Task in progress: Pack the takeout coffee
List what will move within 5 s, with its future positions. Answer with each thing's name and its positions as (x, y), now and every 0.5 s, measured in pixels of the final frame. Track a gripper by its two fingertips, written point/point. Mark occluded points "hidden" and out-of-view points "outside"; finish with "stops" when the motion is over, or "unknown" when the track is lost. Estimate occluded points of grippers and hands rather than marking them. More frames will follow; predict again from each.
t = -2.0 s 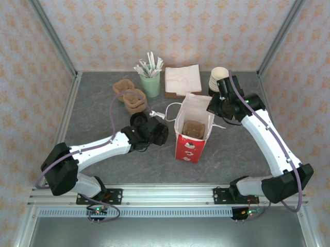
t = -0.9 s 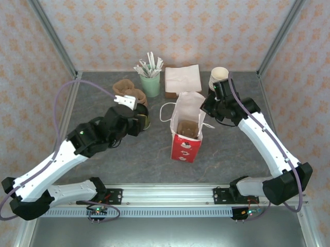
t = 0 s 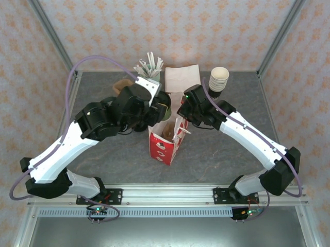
green coffee cup with black lid: (163, 105) (171, 108) (172, 111) hidden hidden hidden hidden hidden hidden hidden hidden
robot's left gripper: (150, 101)/(162, 106) (159, 102)/(171, 108) (163, 106)/(174, 111) (165, 108)/(175, 112) (166, 110)/(177, 114) (165, 113)/(176, 118) (166, 114)/(176, 118) (165, 118)/(175, 121) (165, 119)/(175, 122) stops
robot's right gripper: (183, 112)/(183, 112) (192, 106)/(198, 110) (196, 104)/(202, 108) stops

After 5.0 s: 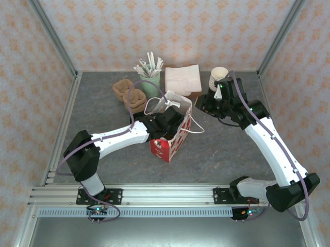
robot's left gripper: (168, 119)/(177, 122) (168, 119)/(177, 122) (167, 119)/(179, 123) (166, 117)/(182, 123) (165, 117)/(181, 123) (164, 117)/(181, 123) (162, 109)/(181, 115) (146, 98)/(166, 102) (96, 89)/(119, 85) (106, 85)/(127, 82) (124, 74)/(143, 73)
robot's right gripper: (197, 103)/(203, 106) (196, 105)/(201, 108) (195, 105)/(201, 108) (195, 105)/(200, 108) (194, 105)/(200, 108) (192, 107)/(197, 109) (191, 108)/(196, 110) (192, 105)/(199, 107) (212, 89)/(221, 94) (210, 88)/(219, 93) (195, 76)/(205, 80)

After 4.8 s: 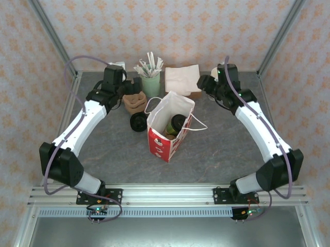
robot's left gripper: (118, 82)/(137, 81) (147, 71)/(164, 75) (170, 106)/(179, 109) (171, 114)/(181, 117) (169, 116)/(181, 119) (170, 119)/(181, 121) (169, 118)/(178, 120) (170, 120)/(177, 122) (167, 119)/(174, 120) (165, 118)/(171, 118) (163, 117)/(169, 117)
robot's right gripper: (201, 81)/(210, 86) (192, 75)/(201, 79) (193, 84)/(201, 88) (190, 103)/(199, 107) (189, 109)/(198, 112) (190, 111)/(198, 114) (191, 113)/(197, 114) (191, 113)/(196, 114) (191, 113)/(196, 114) stops

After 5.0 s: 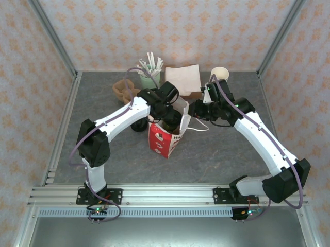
red and white paper bag: (168, 126) (168, 126) (168, 125) (168, 124) (168, 123) (168, 121) stops
robot's left gripper: (163, 117)/(169, 117) (163, 117)/(168, 117) (163, 116)/(169, 116) (164, 114)/(173, 114) (164, 112)/(172, 112) (169, 111)/(176, 111) (167, 112)/(173, 112) (168, 111)/(175, 111) (173, 109)/(180, 110) stops

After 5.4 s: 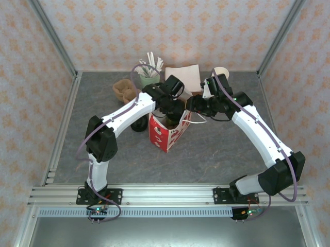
red and white paper bag: (170, 119) (170, 119) (170, 118) (170, 118) (170, 118) (169, 118) (168, 119) (169, 123) (172, 126) stops
green coffee cup with black lid: (174, 116) (175, 116) (175, 116) (176, 116) (176, 116) (177, 116) (174, 117) (173, 119) (173, 120) (175, 122) (176, 124)
brown pulp cup carrier: (172, 125) (172, 125) (172, 125) (172, 125) (172, 125) (172, 125) (171, 126) (171, 128) (173, 131) (174, 133) (176, 133)
robot's left gripper: (173, 111)/(181, 111) (174, 107)/(183, 107) (171, 101)/(181, 101) (156, 76)/(166, 74) (135, 65)/(145, 62) (137, 70)/(148, 67) (146, 75)/(156, 74) (148, 77)/(159, 75) (146, 82)/(156, 80) (147, 78)/(157, 76) (157, 80)/(167, 79)
robot's right gripper: (187, 107)/(195, 109) (188, 106)/(196, 109) (188, 104)/(197, 107) (189, 98)/(199, 102) (189, 99)/(200, 103) (186, 101)/(194, 104) (187, 101)/(188, 101) (184, 105)/(185, 105) (186, 102)/(187, 102) (186, 104)/(188, 104) (183, 105)/(187, 105)

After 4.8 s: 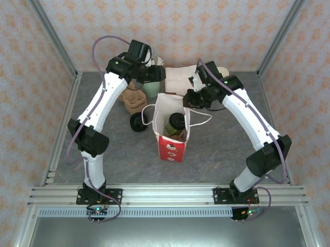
robot's left gripper: (152, 78)/(163, 76) (172, 89)/(181, 90) (171, 111)/(180, 113) (173, 114)/(183, 117) (175, 115)/(185, 119) (176, 115)/(184, 118) (172, 114)/(183, 118) (175, 116)/(183, 119) (176, 116)/(182, 117) (176, 114)/(184, 115) (172, 112)/(181, 114)
robot's right gripper: (184, 105)/(187, 105) (186, 103)/(192, 104) (186, 103)/(192, 105) (189, 103)/(191, 104) (192, 103)/(194, 103) stops

